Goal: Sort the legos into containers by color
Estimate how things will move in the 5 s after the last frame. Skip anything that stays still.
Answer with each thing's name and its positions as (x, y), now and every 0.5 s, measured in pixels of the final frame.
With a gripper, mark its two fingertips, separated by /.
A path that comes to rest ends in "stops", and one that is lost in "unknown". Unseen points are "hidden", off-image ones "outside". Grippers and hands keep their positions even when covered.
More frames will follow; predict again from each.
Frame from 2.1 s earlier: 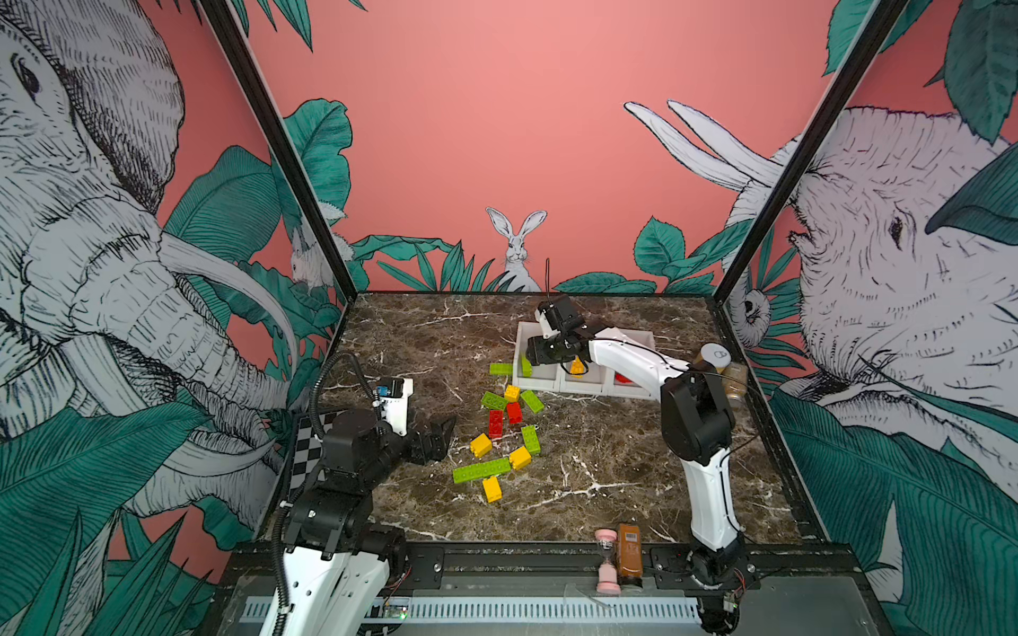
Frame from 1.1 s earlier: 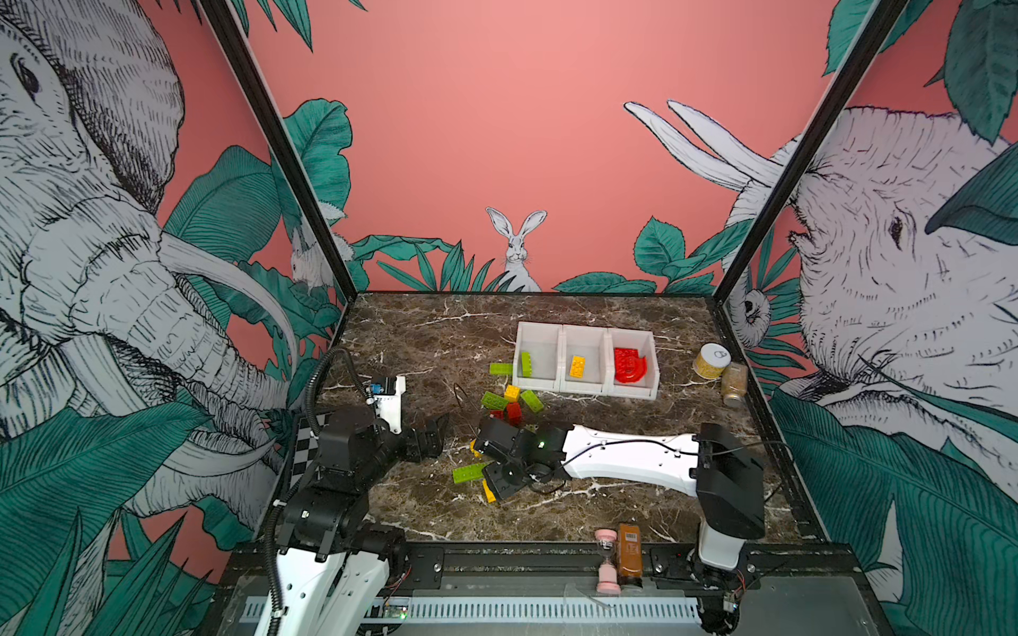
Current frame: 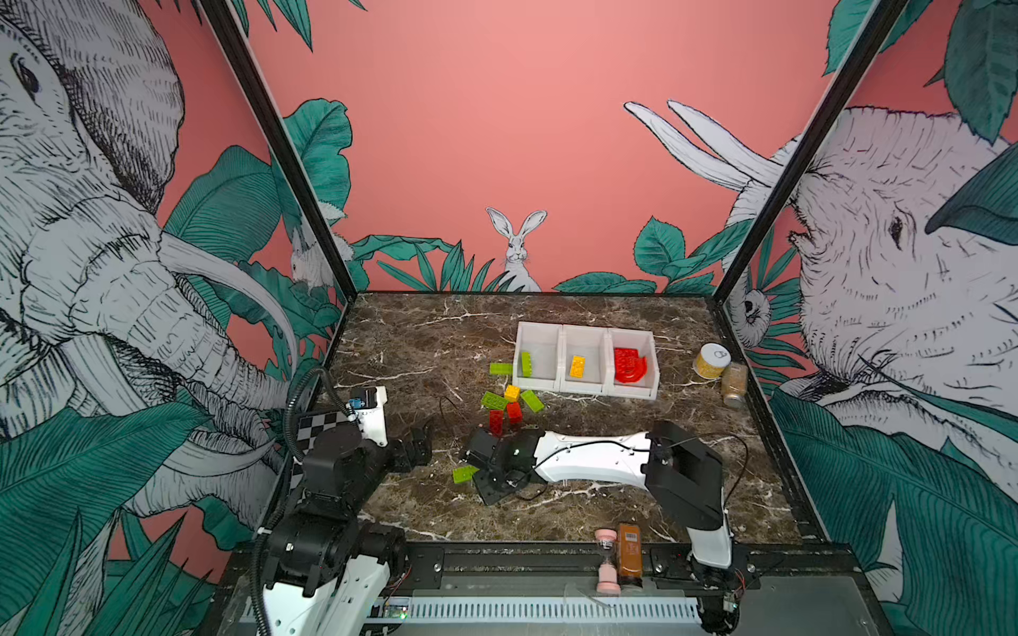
yellow square lego brick: hidden (517, 464) hidden hidden hidden (581, 351) stops
green lego brick: hidden hidden (530, 439) (530, 439) (530, 439) (530, 439) (530, 439) (530, 439) (534, 440) (554, 425) (553, 399)
robot's left gripper: (391, 420)/(433, 419) (404, 418)/(445, 420) (421, 417)/(458, 422) stops
robot's right gripper: (483, 493)/(494, 487) (500, 450)/(510, 446) (571, 365)/(581, 365) (577, 357)/(586, 358) (571, 348)/(592, 348) (531, 437)/(553, 431) (520, 433)/(541, 427) (521, 436)/(539, 431) (524, 438)/(535, 435) (544, 426)/(554, 425) (545, 365)/(554, 364)

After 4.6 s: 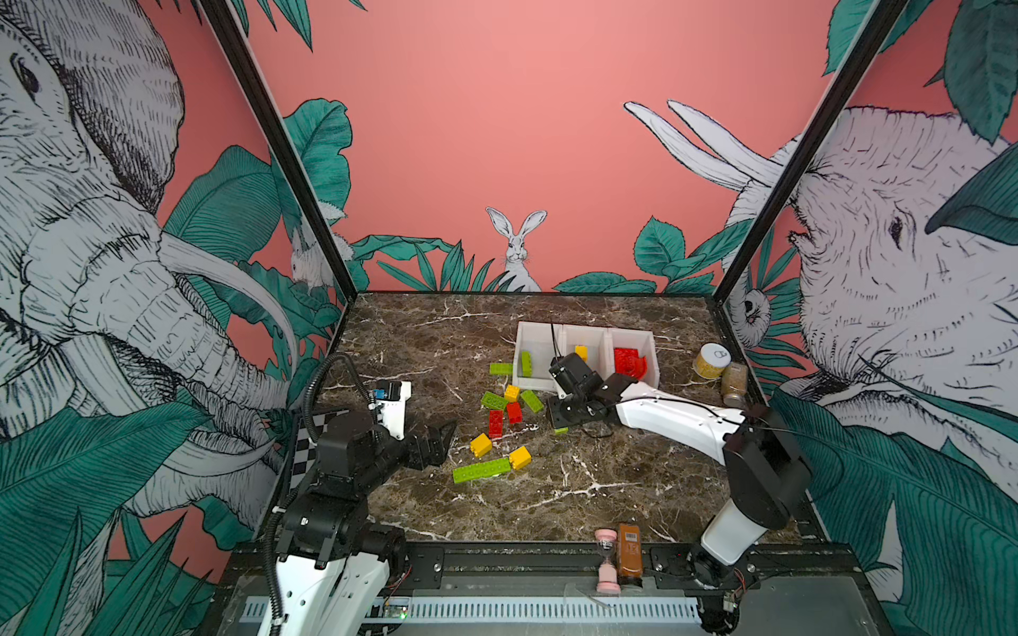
green lego brick: (558, 421) (551, 393) (544, 365) stops
robot's right gripper: (547, 415)/(557, 414) (542, 359)/(552, 359) (532, 349)/(541, 348) (528, 355)/(545, 353) (529, 384)/(549, 378) (508, 446)/(530, 435) (507, 457)/(529, 447) (509, 455)/(525, 448) (508, 456)/(529, 446) (506, 458)/(528, 449) (509, 463)/(525, 455)

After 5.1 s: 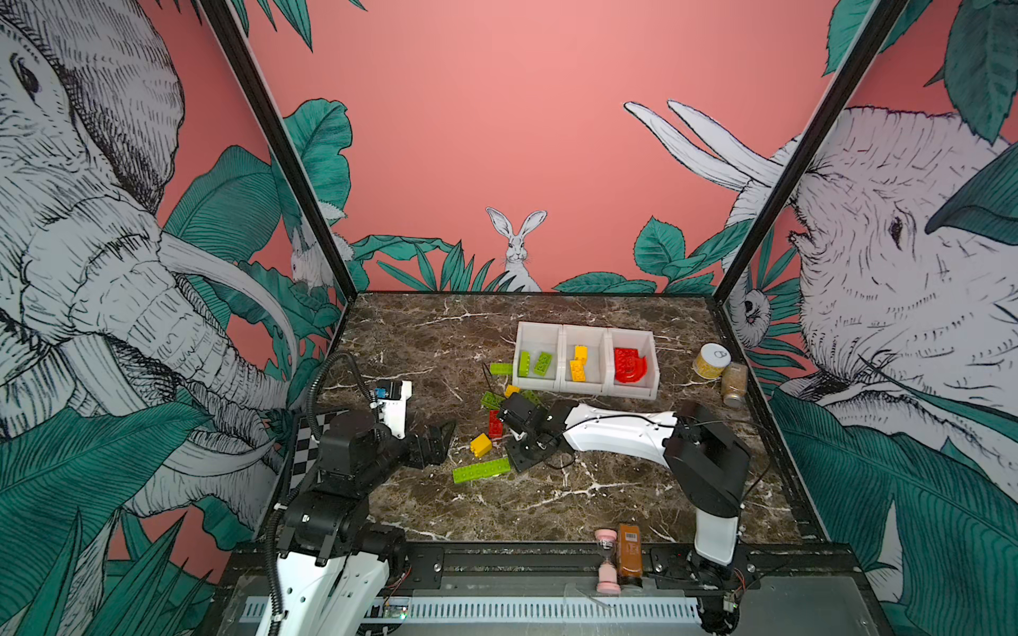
robot's right gripper: (511, 463)/(526, 455) (526, 443)/(539, 438) (569, 372)/(581, 371) (576, 356)/(588, 354) (575, 360)/(596, 357) (531, 388)/(554, 380) (474, 440)/(497, 427) (467, 444)/(490, 431) (470, 449)/(487, 437) (474, 447)/(487, 438) (474, 435)/(487, 428)

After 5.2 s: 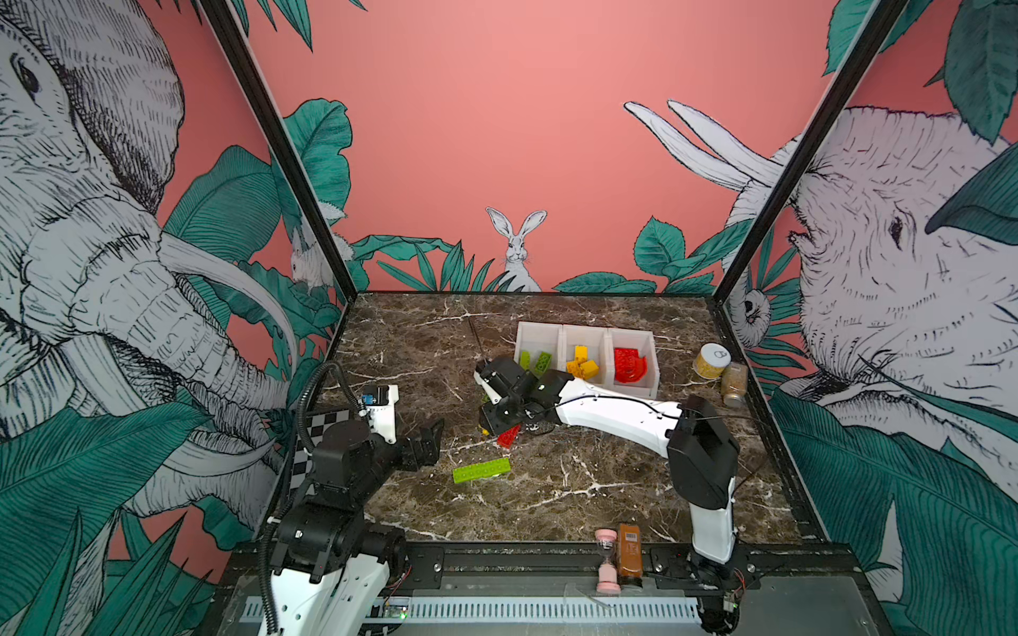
yellow square lego brick: (490, 428) (558, 366) hidden (576, 361) hidden hidden hidden (576, 361) stops
small red lego brick: hidden (517, 412) (517, 412) (517, 412) hidden hidden hidden hidden hidden hidden (608, 372)
robot's right gripper: (481, 422)/(495, 416) (549, 362)/(563, 359) (570, 349)/(583, 347) (570, 347)/(591, 345) (555, 362)/(578, 357) (517, 414)/(538, 404) (509, 412)/(526, 403) (510, 415)/(522, 408) (513, 415)/(521, 411) (536, 407)/(544, 404) (604, 371)/(613, 371)

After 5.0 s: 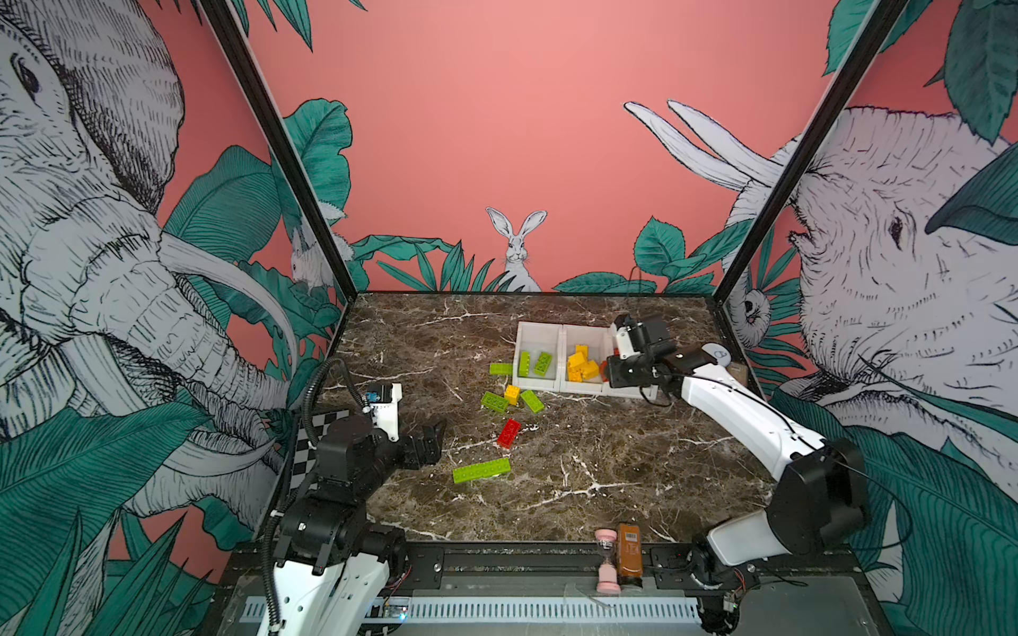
small red lego brick: (608, 372) hidden (635, 348) stops
robot's right gripper: (604, 371)/(613, 371) (636, 351)/(645, 352) (627, 345)/(640, 345) (619, 358)/(642, 360) (528, 428)/(552, 422) (502, 434)/(526, 428) (493, 438)/(517, 432) (493, 438)/(510, 432) (502, 438)/(512, 434) (527, 427)/(536, 424) (617, 371)/(627, 372)

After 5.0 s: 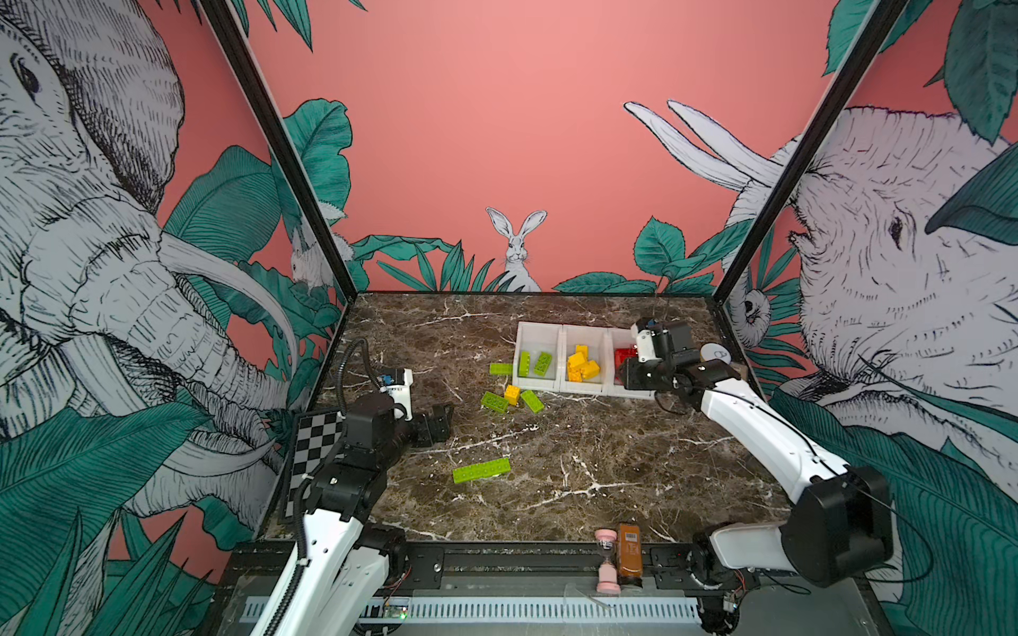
green lego brick: (496, 467) (496, 467) (496, 467) (496, 467) (496, 467) (496, 467) (497, 464) (500, 455) (502, 447) (505, 377) (538, 347)
robot's left gripper: (414, 410)/(452, 406) (412, 410)/(450, 404) (404, 419)/(444, 413) (389, 424)/(431, 418) (386, 428)/(428, 421) (395, 442)/(435, 435) stops
robot's right gripper: (617, 371)/(627, 372) (629, 368)/(638, 369) (625, 354)/(647, 356) (542, 425)/(555, 404) (500, 480)/(509, 453) (493, 480)/(501, 453) (492, 477)/(497, 457) (492, 470)/(497, 458) (499, 459)/(505, 451) (501, 379)/(508, 373) (532, 344)/(540, 341)

